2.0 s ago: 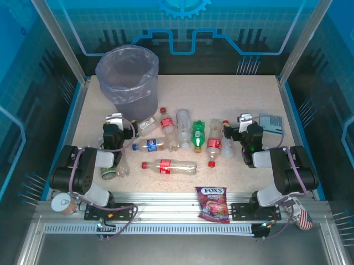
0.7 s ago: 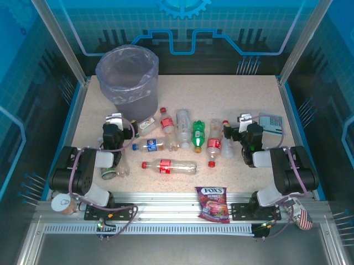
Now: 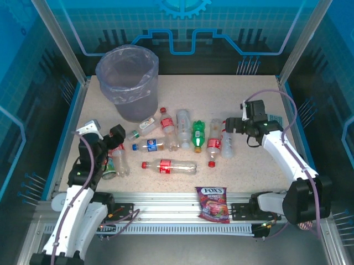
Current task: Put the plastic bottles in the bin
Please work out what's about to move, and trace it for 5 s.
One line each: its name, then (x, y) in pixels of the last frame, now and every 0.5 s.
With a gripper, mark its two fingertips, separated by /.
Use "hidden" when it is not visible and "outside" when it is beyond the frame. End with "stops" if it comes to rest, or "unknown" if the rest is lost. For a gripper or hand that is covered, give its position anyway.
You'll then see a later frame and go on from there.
clear water bottle with red cap: (227, 141) (228, 141) (228, 141) (230, 141) (219, 117) (201, 120) (173, 96) (144, 72) (115, 48) (128, 54) (133, 70)
robot's left gripper: (102, 135)/(119, 127) (141, 144)/(154, 139) (164, 137)/(179, 133) (171, 129)/(184, 124) (188, 119)/(200, 113) (196, 118)/(205, 112) (200, 112)/(205, 109) (175, 72)/(180, 69) (106, 40)/(111, 36) (121, 43)/(127, 41) (131, 65)/(136, 65)
robot's right gripper: (230, 125)/(250, 125) (226, 144)/(240, 144) (222, 150)/(236, 150) (226, 151)/(237, 151) (217, 133)/(226, 132) (201, 138)/(208, 134) (199, 140)/(210, 133) (208, 131)/(224, 125) (210, 135)/(227, 130) (213, 138)/(231, 134) (216, 139)/(234, 134)

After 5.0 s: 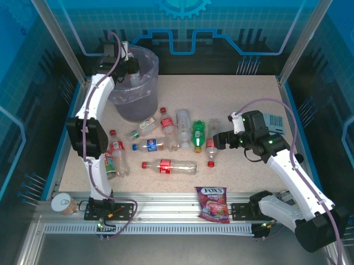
clear water bottle with red cap: (133, 70) (135, 77) (136, 82) hidden hidden hidden hidden hidden hidden hidden hidden
cola bottle with red label: (213, 141) (213, 141) (213, 141) (213, 141) (213, 141) (213, 140) (213, 138) (215, 136) (210, 135) (205, 139) (205, 139)
robot's left gripper: (131, 65)/(136, 65) (134, 76)/(139, 76) (133, 81)/(142, 80) (131, 80)/(145, 78) (119, 58)/(137, 57) (141, 91)/(160, 94) (166, 133)/(182, 133) (174, 131)/(188, 127) (186, 128)/(198, 122) (196, 127)/(207, 120) (200, 126)/(207, 121)
robot's right gripper: (216, 139)/(235, 134) (217, 140)/(236, 135) (217, 140)/(235, 137) (218, 141)/(236, 138) (211, 150)/(228, 150) (208, 152)/(226, 153) (211, 153)/(226, 152) (212, 152)/(223, 150) (206, 150)/(215, 147) (201, 155)/(209, 152) (201, 155)/(209, 152)

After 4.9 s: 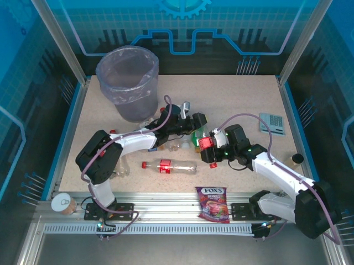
cola bottle with red label: (205, 139) (205, 138) (204, 131) (191, 94) (145, 56) (127, 54) (122, 60) (132, 73) (134, 79) (136, 85) (137, 87)
robot's left gripper: (200, 126)/(208, 121) (201, 125)/(207, 122) (202, 121)/(208, 118) (189, 76)/(194, 73) (125, 39)/(130, 34) (98, 47)/(101, 40) (107, 53)/(112, 48) (128, 64)/(135, 61) (132, 74)/(139, 72) (129, 77)/(143, 73) (125, 67)/(143, 63)
robot's right gripper: (201, 155)/(209, 152) (198, 156)/(212, 150) (212, 141)/(228, 140) (220, 140)/(236, 143) (219, 141)/(235, 144) (220, 142)/(236, 144) stops

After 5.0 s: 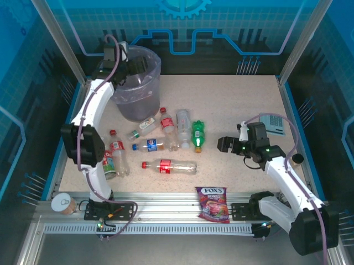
green bottle with yellow cap: (198, 135) (198, 135) (198, 135) (199, 134) (201, 134) (200, 132) (199, 130) (184, 137) (183, 137) (184, 137) (177, 111)
robot's left gripper: (125, 67)/(143, 63) (114, 74)/(135, 71) (141, 123)/(159, 123) (151, 138)/(167, 133) (151, 136)/(167, 132) (153, 137)/(169, 132) (166, 132)/(178, 125) (175, 131)/(186, 124) (178, 129)/(184, 124) (177, 130)/(184, 125) (175, 101)/(182, 97)
robot's right gripper: (220, 143)/(237, 146) (210, 137)/(225, 136) (197, 139)/(214, 136) (195, 141)/(210, 139) (196, 141)/(209, 140) (198, 140)/(208, 138) (195, 141)/(204, 137) (181, 150)/(189, 144) (179, 148)/(186, 142) (180, 151)/(192, 139) (198, 134)/(214, 129)

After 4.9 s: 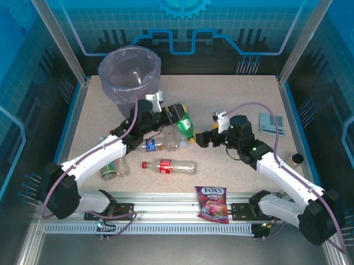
green bottle with yellow cap: (184, 123) (150, 64) (122, 47) (132, 61) hidden hidden hidden hidden hidden hidden hidden
robot's left gripper: (178, 112)/(185, 109) (140, 55)/(146, 50) (109, 41)/(117, 34) (122, 52)/(132, 47) (139, 71)/(149, 68) (142, 80)/(152, 77) (141, 80)/(153, 77) (135, 71)/(152, 68) (120, 59)/(140, 57) (71, 119)/(88, 105) (87, 150)/(100, 136)
robot's right gripper: (196, 134)/(211, 127) (200, 138)/(216, 135) (202, 141)/(218, 137) (203, 142)/(219, 139) (204, 145)/(220, 141) (204, 147)/(221, 143) (205, 146)/(221, 143) (205, 146)/(221, 143) (203, 145)/(219, 141) (205, 140)/(222, 136) (205, 131)/(220, 129)

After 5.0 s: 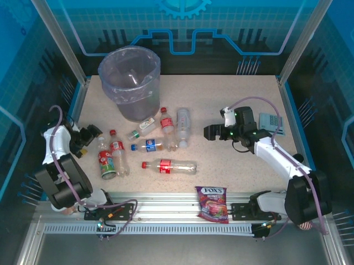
bottle with red and green label: (106, 160) (106, 160) (102, 153) (98, 146) (93, 140) (85, 100) (88, 75) (106, 72) (125, 70) (131, 75) (135, 82)
robot's left gripper: (87, 150)/(100, 136) (94, 154)/(105, 145) (97, 158)/(110, 148) (97, 155)/(106, 148) (85, 133)/(94, 126) (69, 91)/(78, 84) (71, 52)/(80, 45) (103, 42)/(113, 39) (120, 59)/(129, 57) (133, 77)/(142, 76) (131, 80)/(146, 77)
robot's right gripper: (205, 131)/(220, 129) (206, 129)/(221, 129) (206, 129)/(221, 129) (208, 129)/(223, 129) (209, 130)/(224, 129) (211, 130)/(226, 129) (213, 134)/(230, 133) (214, 139)/(231, 138) (215, 139)/(232, 138) (217, 140)/(234, 138) (218, 141)/(236, 139)

